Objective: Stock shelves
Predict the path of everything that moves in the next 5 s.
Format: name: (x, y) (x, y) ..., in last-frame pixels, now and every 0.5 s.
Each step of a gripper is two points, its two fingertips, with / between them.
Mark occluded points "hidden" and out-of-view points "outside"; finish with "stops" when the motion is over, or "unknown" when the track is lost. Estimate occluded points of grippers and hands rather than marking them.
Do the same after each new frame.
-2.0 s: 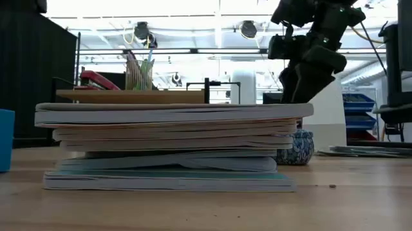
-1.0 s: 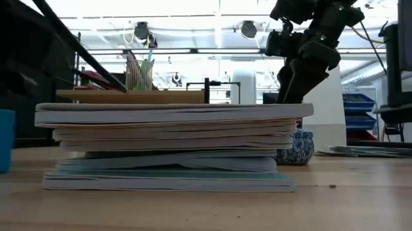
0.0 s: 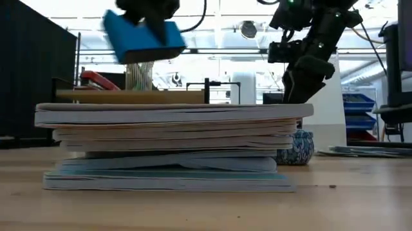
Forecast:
blue box: (143, 39) (187, 34) (185, 69) (187, 76) (187, 78) (191, 81) stops
left gripper: (134, 31)/(165, 46) (178, 35)/(203, 34) (176, 72)/(200, 73) (179, 78)/(202, 80) (178, 79)/(201, 81) (180, 84)/(202, 82) (180, 84)/(203, 82) (181, 84)/(202, 79) (183, 83)/(204, 77) (183, 60)/(203, 52) (161, 43)/(181, 30)
right gripper: (283, 117)/(289, 120) (286, 119)/(292, 122) (294, 122)/(299, 124) (294, 122)/(299, 124) (296, 124)/(301, 127) (296, 124)/(301, 127) (296, 124)/(301, 127) (295, 124)/(300, 127) (295, 124)/(299, 126) (295, 124)/(299, 126) (292, 121)/(297, 124)

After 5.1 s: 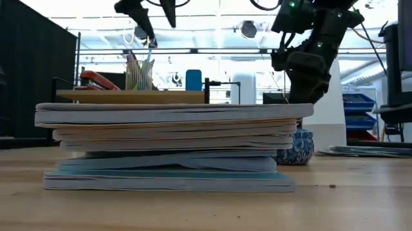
book with purple and orange cover: (174, 114) (174, 114) (174, 114) (166, 114) (158, 114) (150, 113) (141, 113) (133, 113) (132, 113) (142, 116) (163, 88)
left gripper: (154, 42)/(174, 28) (126, 25)/(141, 8) (101, 80)/(112, 64) (94, 93)/(115, 78) (87, 107)/(118, 93) (88, 114)/(121, 99) (94, 116)/(124, 101) (100, 118)/(126, 102) (105, 119)/(122, 105) (114, 113)/(124, 103) (130, 66)/(137, 58)
right gripper: (292, 121)/(297, 123) (258, 84)/(273, 112) (250, 66)/(274, 109) (230, 78)/(263, 117) (210, 90)/(252, 125) (199, 93)/(246, 128) (195, 91)/(242, 128) (190, 89)/(238, 127) (188, 89)/(236, 127) (191, 79)/(233, 119) (207, 36)/(225, 70)

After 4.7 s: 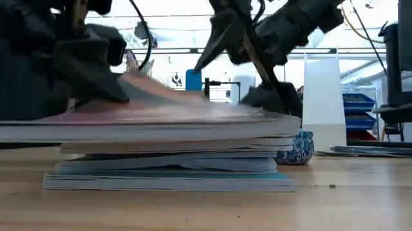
book with purple and orange cover: (148, 117) (173, 68) (187, 24) (193, 23) (200, 21) (222, 39) (242, 55) (235, 40) (230, 34) (229, 33) (228, 31)
left gripper: (119, 109)/(128, 101) (136, 37)/(144, 29) outside outside outside outside (159, 28)/(157, 1) (175, 23)/(178, 2) (222, 16)/(232, 8) (240, 24)/(254, 22) (236, 27)/(248, 26)
right gripper: (194, 72)/(230, 113) (216, 13)/(222, 42) (235, 0)/(239, 16) (236, 0)/(240, 12) (237, 0)/(241, 8) (239, 18)/(246, 22) (242, 34)/(251, 35) (245, 23)/(251, 23) (244, 15)/(249, 17) (243, 12)/(248, 15) (242, 10)/(247, 12)

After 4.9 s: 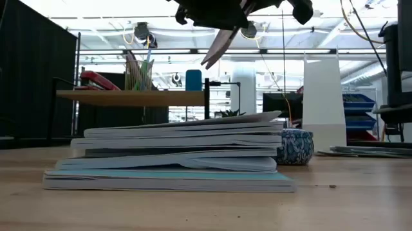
book with purple and orange cover: (228, 31) (230, 29) (233, 28) (245, 28) (268, 27) (302, 29) (305, 45) (309, 61) (314, 77) (320, 93) (323, 99)
left gripper: (236, 27)/(249, 26) (235, 26)/(246, 25) (235, 25)/(243, 25) (239, 19)/(245, 19) (252, 12)/(257, 11) (281, 13)/(286, 12) (290, 32)/(294, 33) (298, 51)/(303, 53) (304, 70)/(310, 71) (311, 88)/(316, 89) (311, 97)/(318, 98)

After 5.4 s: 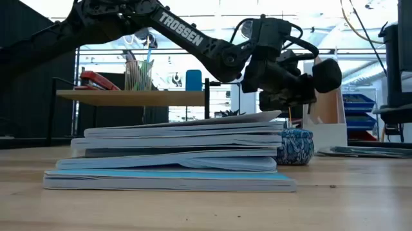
book with purple and orange cover: (324, 100) (324, 101) (324, 102) (321, 102) (317, 103) stops
left gripper: (308, 99)/(317, 101) (305, 106)/(313, 106) (305, 108)/(313, 108) (297, 107)/(314, 108) (289, 106)/(315, 107) (271, 99)/(317, 99) (259, 105)/(317, 109) (259, 112)/(317, 117) (261, 112)/(317, 114) (261, 113)/(315, 115) (263, 118)/(316, 121)

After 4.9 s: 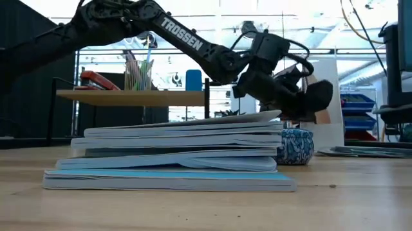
stack of thin books: (176, 154) (176, 154) (176, 154) (176, 154) (176, 154) (176, 154) (176, 154) (176, 154) (186, 153) (189, 153) (196, 153)
blue patterned round tin: (294, 147) (294, 147) (294, 147) (294, 147) (294, 147) (294, 147) (294, 147) (294, 147) (302, 147) (305, 147) (313, 147)
left gripper: (263, 118)/(315, 122) (264, 116)/(319, 117) (235, 47)/(293, 54) (176, 8)/(228, 25) (118, 18)/(167, 32) (88, 57)/(136, 60) (98, 90)/(142, 81) (109, 123)/(148, 101) (116, 148)/(160, 124) (129, 138)/(164, 108) (135, 142)/(174, 114)
right gripper: outside outside outside outside outside (263, 45)/(274, 58) (249, 76)/(262, 87) (235, 107)/(251, 115) (227, 119)/(245, 126) (238, 118)/(254, 124) (232, 124)/(249, 130)

